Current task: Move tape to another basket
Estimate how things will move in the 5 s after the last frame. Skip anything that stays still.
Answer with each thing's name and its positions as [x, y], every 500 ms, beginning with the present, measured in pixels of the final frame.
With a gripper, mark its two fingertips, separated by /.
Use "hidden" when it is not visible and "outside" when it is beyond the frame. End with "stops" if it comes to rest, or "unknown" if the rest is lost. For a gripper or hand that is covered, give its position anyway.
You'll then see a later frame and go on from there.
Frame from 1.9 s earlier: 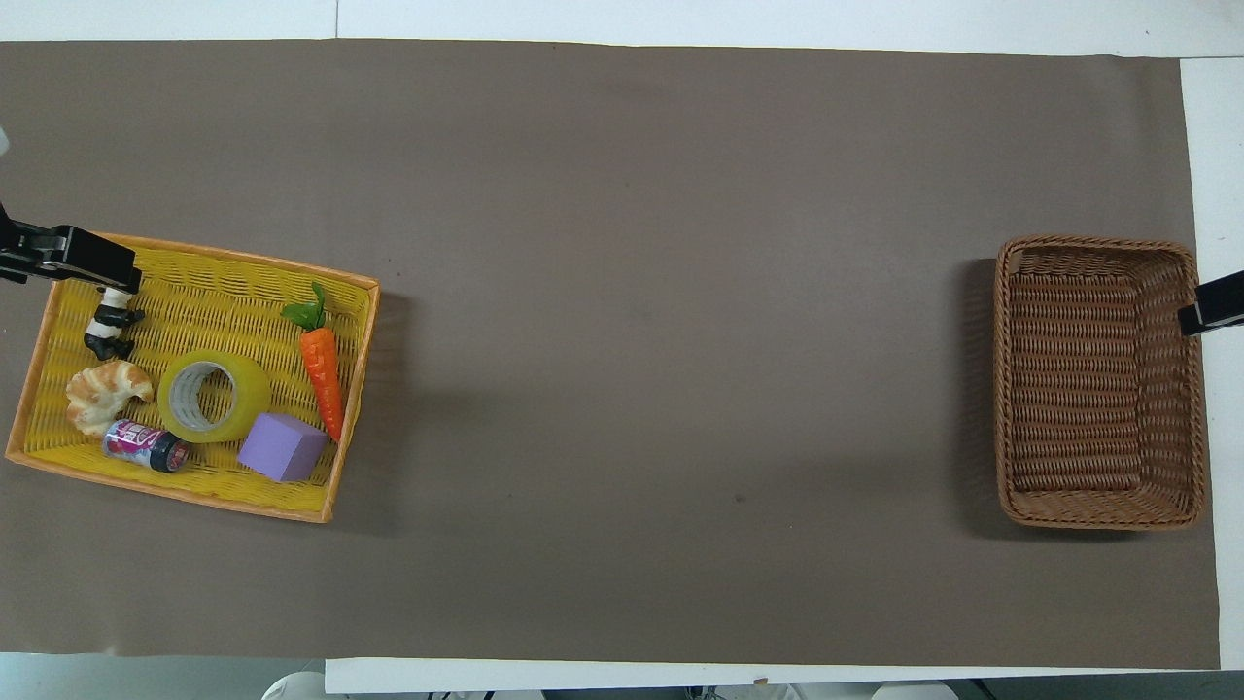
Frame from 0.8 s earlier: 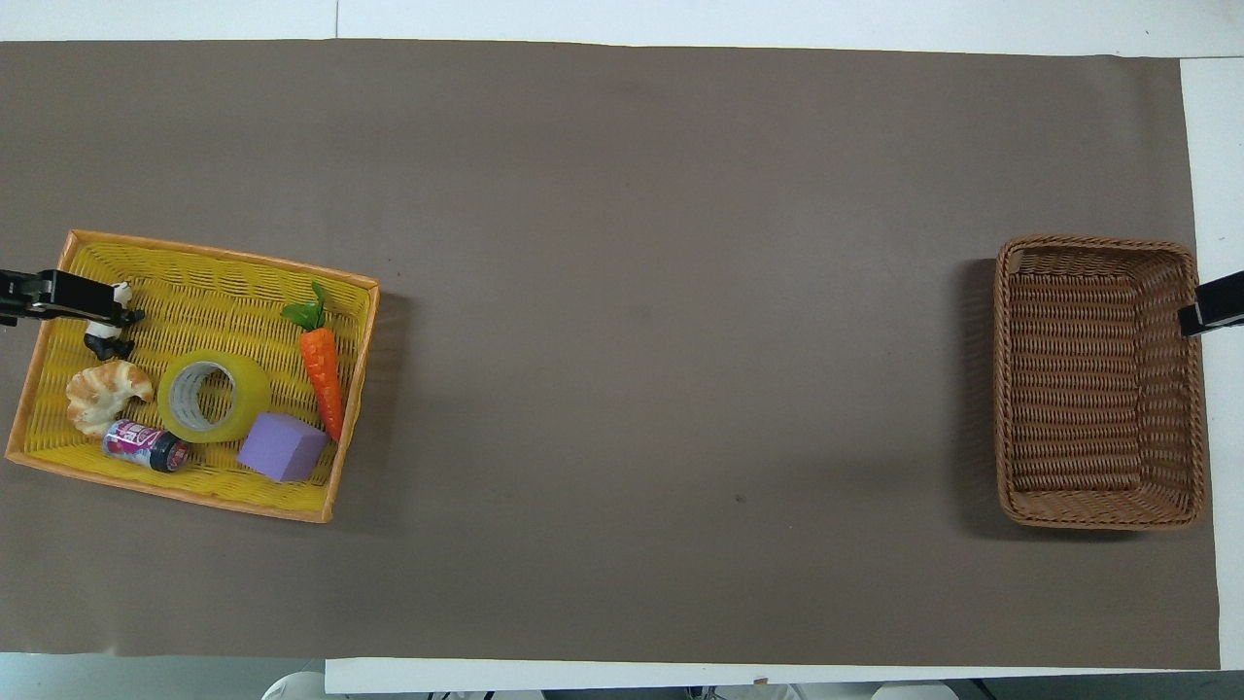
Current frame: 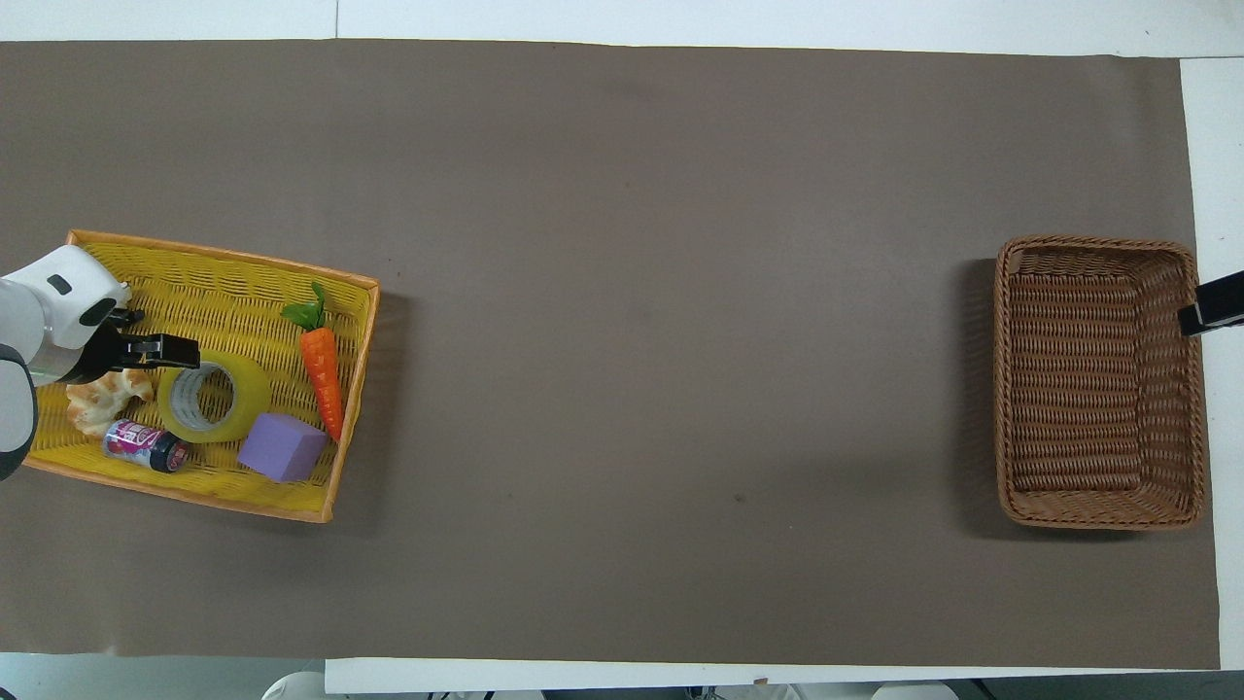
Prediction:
yellow tape roll: [214, 397] [214, 397] [214, 397] [214, 397] [214, 397] [214, 397] [214, 397] [221, 395] [203, 363] [398, 332] [556, 338]
robot's left gripper: [189, 358]/[116, 361] [187, 370]/[127, 369] [192, 386]/[139, 385] [197, 388]/[147, 387] [199, 388]/[150, 387] [200, 388]/[151, 387] [208, 389]/[160, 388] [197, 393]/[180, 393] [177, 362]/[159, 363] [360, 328]/[343, 333] [523, 349]/[505, 355]
robot's right gripper: outside/[1183, 325] outside/[1183, 325] outside/[1183, 325] outside/[1183, 325] outside/[1183, 325] outside/[1183, 325] outside/[1183, 325] outside/[1183, 325] outside/[1183, 325] outside/[1183, 325] [1223, 319]/[1142, 325]

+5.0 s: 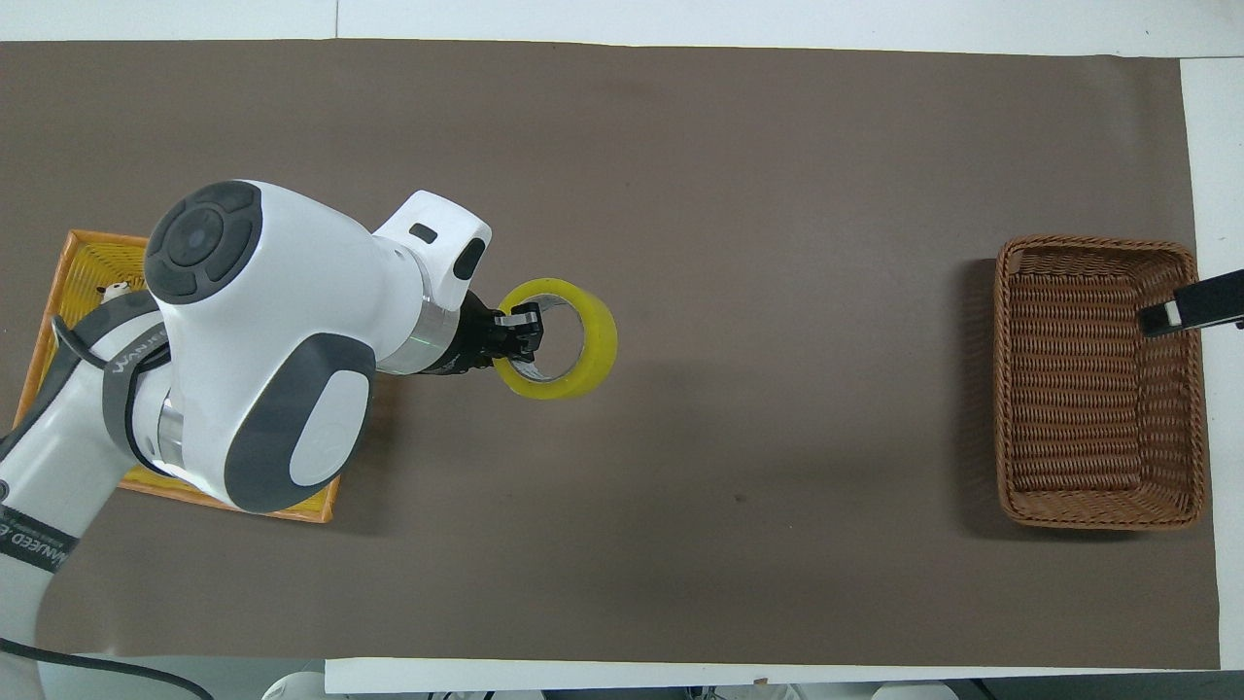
yellow tape roll: [556, 338] [545, 324] [542, 321] [544, 326] [543, 328] [542, 329] [542, 329] [544, 329] [613, 308] [912, 320] [1052, 356]
robot's left gripper: [522, 349]/[503, 355] [512, 348]/[494, 354] [512, 332]/[494, 339] [513, 338]/[495, 345] [514, 341]/[496, 347] [513, 341]/[495, 347] [513, 341]/[495, 348] [513, 316]/[454, 340] [310, 262]/[226, 292] [149, 257]/[58, 271] [148, 260]/[57, 274]
robot's right gripper: [1226, 319]/[1143, 325] [1034, 336]/[1005, 329] [817, 321]/[784, 313] [675, 327]/[638, 311] [605, 340]/[562, 325] [596, 343]/[556, 330] [584, 339]/[558, 331] [587, 341]/[561, 332] [638, 320]/[615, 311] [938, 322]/[931, 316] [1127, 389]/[1126, 388]

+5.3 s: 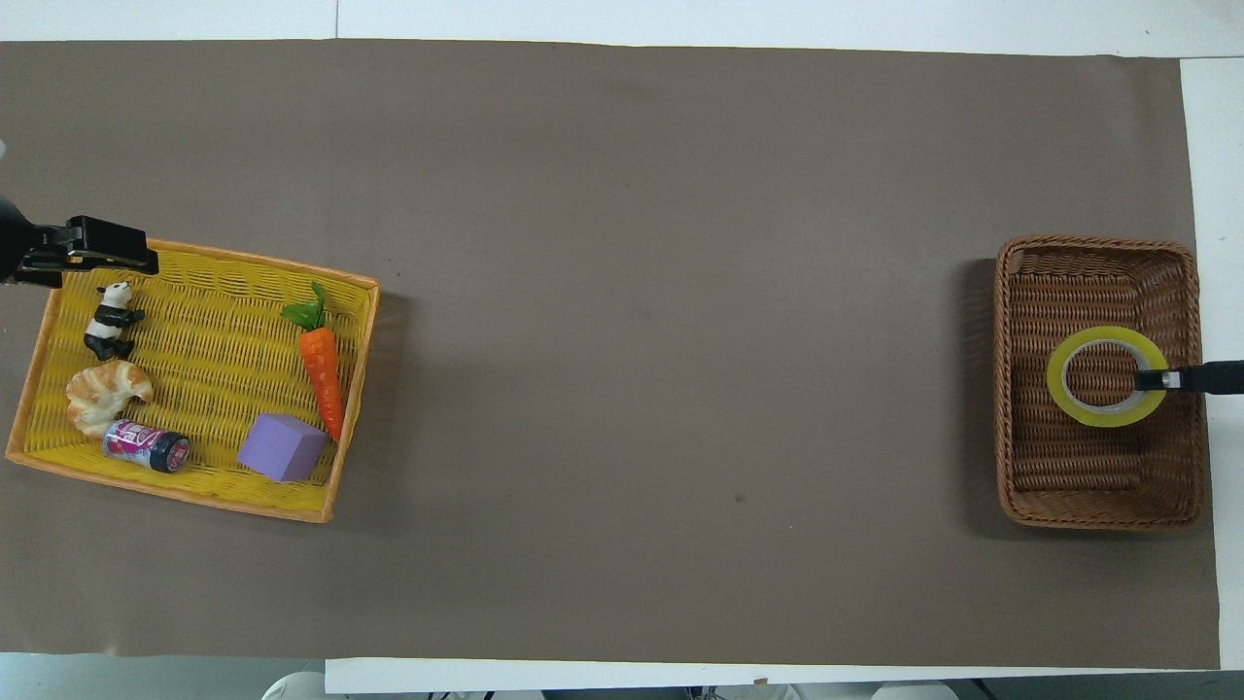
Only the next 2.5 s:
yellow tape roll: [1108, 377] [1098, 393] [1095, 400] [1098, 392] stops
robot's left gripper: [147, 262]/[56, 275] [90, 257]/outside [138, 263]/[40, 272] [134, 260]/[37, 270] [122, 251]/[23, 261] [114, 243]/[13, 253]
robot's right gripper: [1122, 382]/[1122, 383] [1113, 395]/[1110, 397] [1102, 404]/[1098, 407] [1130, 373]/[1117, 383] [1192, 319]/[1153, 344] outside/[1199, 321]

